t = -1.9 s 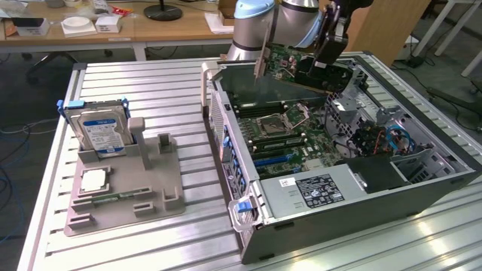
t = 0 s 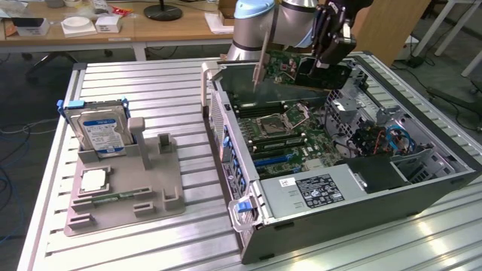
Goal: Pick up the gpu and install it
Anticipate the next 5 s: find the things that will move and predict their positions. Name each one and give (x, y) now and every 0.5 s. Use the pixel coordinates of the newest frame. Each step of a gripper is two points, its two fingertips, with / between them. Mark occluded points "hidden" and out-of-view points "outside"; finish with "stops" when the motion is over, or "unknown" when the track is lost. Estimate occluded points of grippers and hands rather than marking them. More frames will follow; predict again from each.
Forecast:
graphics card: (302, 69) (302, 70) (302, 70) (301, 71) (301, 71) (302, 72) (303, 73) (302, 75) (302, 76) stops

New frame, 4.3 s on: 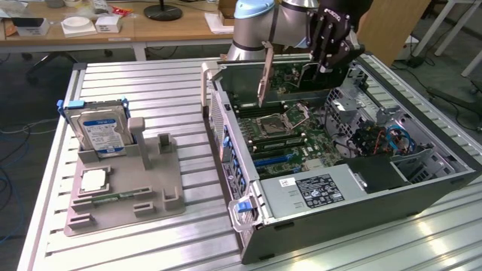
graphics card: (301, 77) (301, 78) (300, 80) (299, 82) (297, 84) (296, 86) (295, 88) (294, 90) (294, 91) stops
gripper: (312, 77)/(316, 83) (312, 79)/(316, 84) (311, 80)/(315, 86) (310, 82)/(314, 88) (309, 83)/(314, 89) (308, 85)/(312, 91) (307, 88)/(311, 93) (306, 90)/(310, 95) (306, 91)/(310, 97) (305, 93)/(309, 99) (305, 95)/(308, 101)

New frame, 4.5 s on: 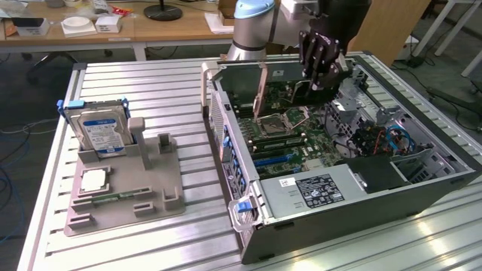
graphics card: (294, 93) (293, 94) (292, 95) (291, 96) (290, 97) (290, 99) (290, 100) (289, 101) (288, 103) (287, 105) (286, 107)
gripper: (305, 93)/(309, 99) (305, 95)/(308, 101) (304, 96)/(308, 102) (303, 97)/(307, 103) (301, 98)/(305, 103) (302, 98)/(306, 104) (302, 100)/(306, 106) (302, 101)/(306, 107) (300, 103)/(304, 109) (299, 105)/(302, 110) (297, 106)/(301, 112)

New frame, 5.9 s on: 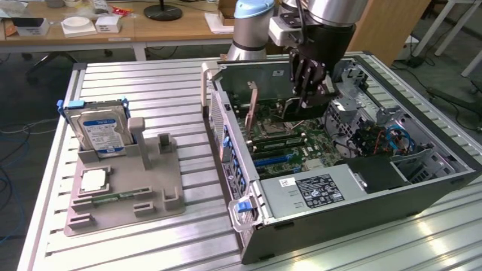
graphics card: (284, 110) (283, 112) (283, 114) (282, 116) (280, 118) (279, 119) (279, 120) (279, 122) (279, 123) stops
gripper: (296, 109)/(299, 115) (295, 112)/(298, 118) (294, 114)/(298, 120) (293, 116)/(297, 122) (292, 117)/(296, 123) (291, 118)/(295, 124) (291, 119)/(295, 125) (292, 121)/(295, 127) (291, 122)/(294, 128) (290, 124)/(293, 130) (289, 126)/(292, 132)

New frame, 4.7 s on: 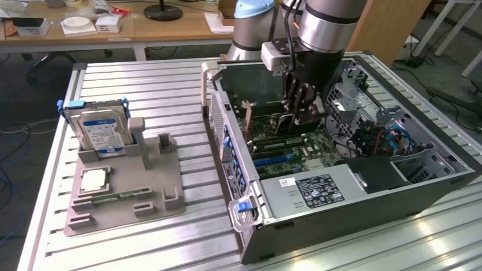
graphics card: (278, 125) (277, 127) (277, 128) (276, 129) (275, 130) (275, 132) (274, 134) (273, 135) (273, 137) stops
gripper: (289, 125)/(293, 131) (289, 126)/(292, 132) (288, 128)/(291, 134) (288, 129)/(291, 135) (287, 130)/(290, 136) (286, 132)/(289, 138) (285, 133)/(289, 139) (285, 135)/(288, 141) (283, 137)/(287, 143) stops

